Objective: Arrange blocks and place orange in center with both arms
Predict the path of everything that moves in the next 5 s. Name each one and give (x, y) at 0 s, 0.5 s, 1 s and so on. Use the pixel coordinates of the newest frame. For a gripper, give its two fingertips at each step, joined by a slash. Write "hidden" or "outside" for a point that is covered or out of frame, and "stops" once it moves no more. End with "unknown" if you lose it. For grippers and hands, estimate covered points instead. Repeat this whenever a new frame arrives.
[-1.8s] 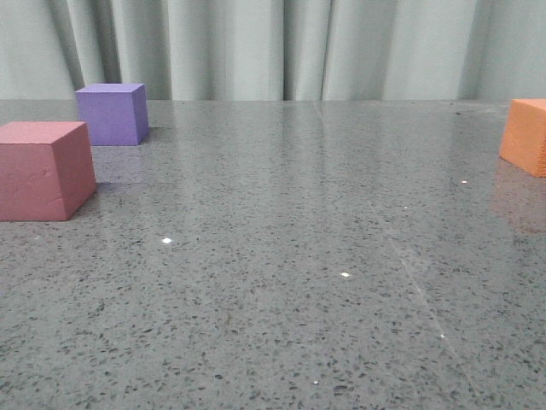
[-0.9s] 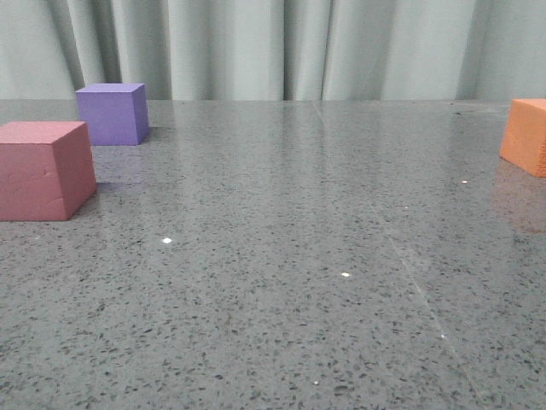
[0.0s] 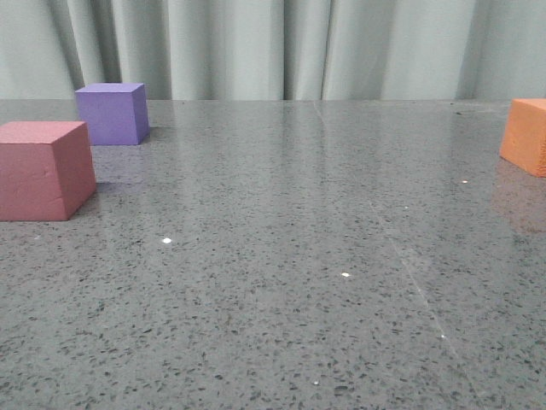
orange block: (529, 138) (529, 138) (529, 138) (529, 138) (529, 138) (529, 138) (529, 138) (530, 138) (518, 107) (405, 73) (283, 97)
right gripper: outside outside outside (531, 50)/(544, 51) (525, 68)/(544, 69) (519, 94)/(544, 95) (518, 113)/(544, 114) (519, 135)/(544, 136) (497, 113)/(544, 106) (370, 75)/(445, 65) (247, 101)/(320, 96)

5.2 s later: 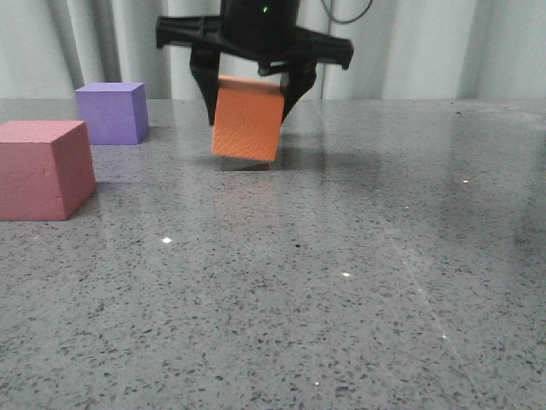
orange block: (248, 119) (246, 125) (243, 131) stops

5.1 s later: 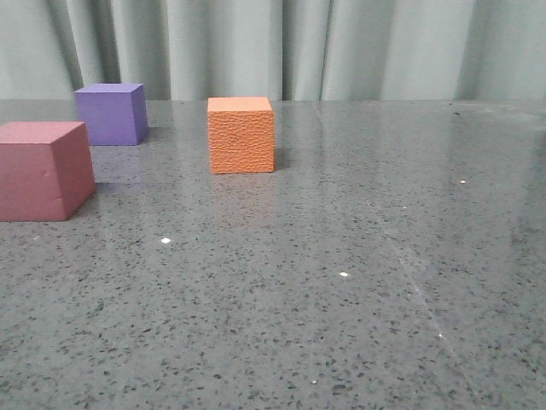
left gripper: outside outside outside outside outside outside outside outside (200, 45)/(295, 36) (194, 60)/(287, 54) (187, 106)/(277, 104)

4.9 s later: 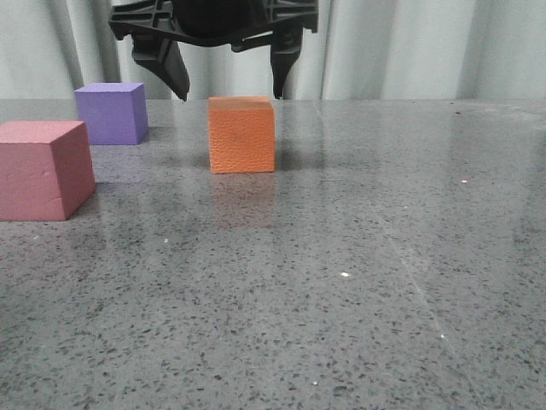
orange block: (241, 134) (238, 134) (219, 93) (169, 17) (63, 50) (73, 101) (83, 136) (83, 136) stops
left gripper: (185, 100)/(277, 98) (194, 130)/(274, 129) (187, 93)/(254, 95) (133, 8)/(205, 10) (18, 42)/(104, 55) (30, 95)/(111, 107) (46, 129)/(121, 141) (45, 129)/(119, 141) (36, 140)/(128, 153) (2, 10)/(96, 26) outside

